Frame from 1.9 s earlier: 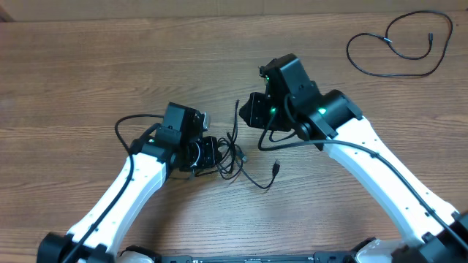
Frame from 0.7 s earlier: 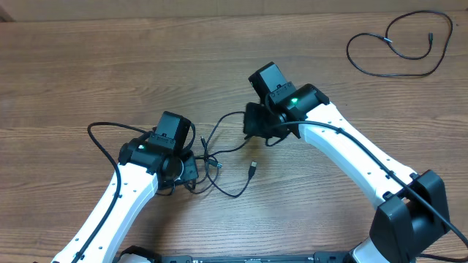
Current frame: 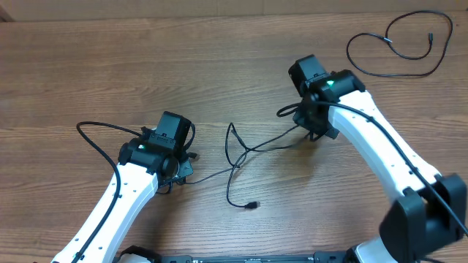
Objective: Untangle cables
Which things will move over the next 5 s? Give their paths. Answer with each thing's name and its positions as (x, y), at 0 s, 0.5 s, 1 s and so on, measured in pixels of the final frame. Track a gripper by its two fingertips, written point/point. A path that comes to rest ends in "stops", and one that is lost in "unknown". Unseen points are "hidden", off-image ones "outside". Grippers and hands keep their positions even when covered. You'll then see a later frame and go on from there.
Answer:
thick black USB cable: (257, 152) (290, 115) (360, 128) (360, 133) (332, 134) (331, 137) (332, 139) (349, 132) (389, 129) (399, 148) (399, 148)
thin black cable: (195, 169) (197, 164) (201, 169) (213, 165) (225, 165) (227, 176) (228, 184) stops
robot's left gripper: (171, 172)/(171, 171) (165, 172)/(166, 171) (167, 173)/(167, 173) (194, 156)/(194, 155) (186, 153)/(210, 147) (180, 152)/(213, 143) (196, 145)/(226, 143) (183, 159)/(217, 155) (180, 159)/(214, 156) stops
robot's right gripper: (318, 126)/(318, 126) (357, 68)/(357, 68) (438, 59)/(438, 59) (412, 65)/(412, 65) (388, 71)/(388, 71) (379, 77)/(379, 77) (375, 80)/(375, 80) (409, 67)/(409, 67) outside (429, 97)/(447, 118) (419, 93)/(445, 124)

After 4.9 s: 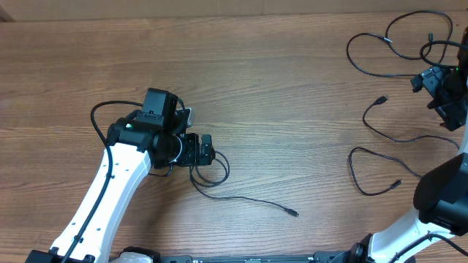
thick black USB cable: (399, 148) (399, 148) (399, 148) (399, 148) (399, 148) (399, 152) (394, 125) (382, 113) (364, 122) (347, 130) (338, 131)
robot's left gripper: (180, 158)/(213, 155) (191, 164)/(222, 163) (206, 170)/(238, 177) stops
robot's right gripper: (418, 94)/(445, 124) (407, 106)/(432, 134) (399, 117)/(423, 144) (418, 126)/(436, 149) (421, 137)/(430, 151) (436, 130)/(436, 130) (450, 76)/(450, 76) (392, 67)/(392, 67) (371, 78)/(371, 78) (337, 92)/(337, 92) (344, 90)/(344, 90)

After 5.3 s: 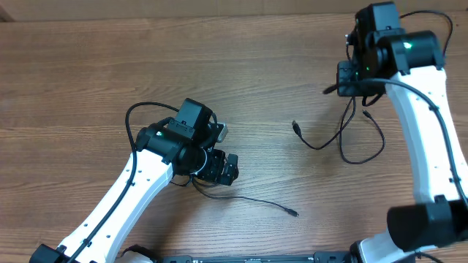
thick black USB cable: (344, 130) (348, 131) (343, 127) (336, 119) stops
robot's right gripper: (351, 87)/(351, 87) (363, 88)/(363, 88) (354, 88)/(369, 88) (314, 88)/(331, 91) (293, 105)/(315, 112) (309, 123)/(325, 132) (300, 132)/(315, 140) (292, 132)/(306, 140) (291, 138)/(303, 146) (291, 134)/(302, 143) (298, 139)/(306, 144)

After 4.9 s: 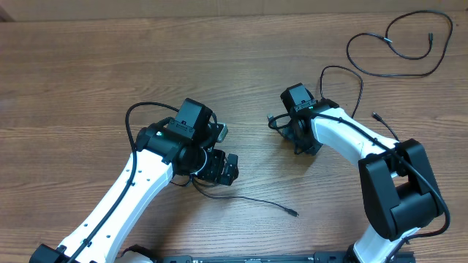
robot's right gripper: (297, 138)/(306, 144) (304, 144)/(304, 144) (324, 124)/(324, 124) (349, 99)/(349, 99) (302, 112)/(317, 113) (290, 119)/(313, 131) (309, 128)/(324, 146) (310, 137)/(318, 149) (309, 142)/(317, 153) (306, 144)/(314, 154) (310, 153)/(311, 153)

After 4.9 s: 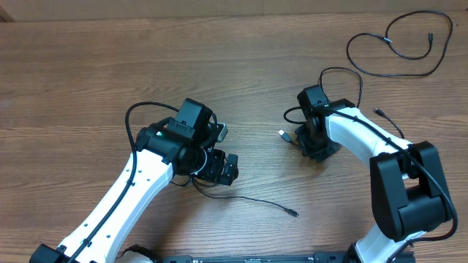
robot's right gripper: (308, 149)/(312, 153) (322, 152)/(322, 152) (333, 112)/(333, 112) (314, 103)/(321, 105) (289, 116)/(307, 128) (313, 135)/(320, 145) (308, 131)/(315, 143) (303, 126)/(311, 144) (300, 131)/(309, 150) (304, 129)/(314, 145) (298, 139)/(306, 151)

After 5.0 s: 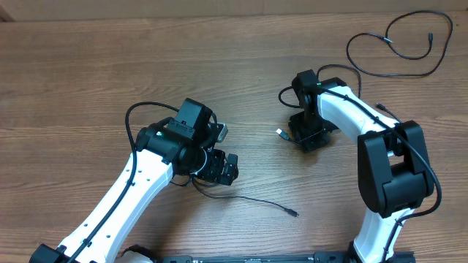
thick black USB cable: (341, 114) (341, 114) (341, 115) (341, 115) (341, 115) (341, 115) (341, 115) (341, 115) (347, 115) (352, 115) (365, 110)
robot's right gripper: (298, 139)/(306, 151) (307, 152)/(307, 152) (312, 118)/(312, 118) (315, 104)/(340, 117) (295, 119)/(324, 116) (289, 140)/(318, 122) (294, 146)/(303, 139) (292, 154)/(300, 147) (294, 150)/(294, 150) (294, 143)/(294, 143) (322, 113)/(322, 113)

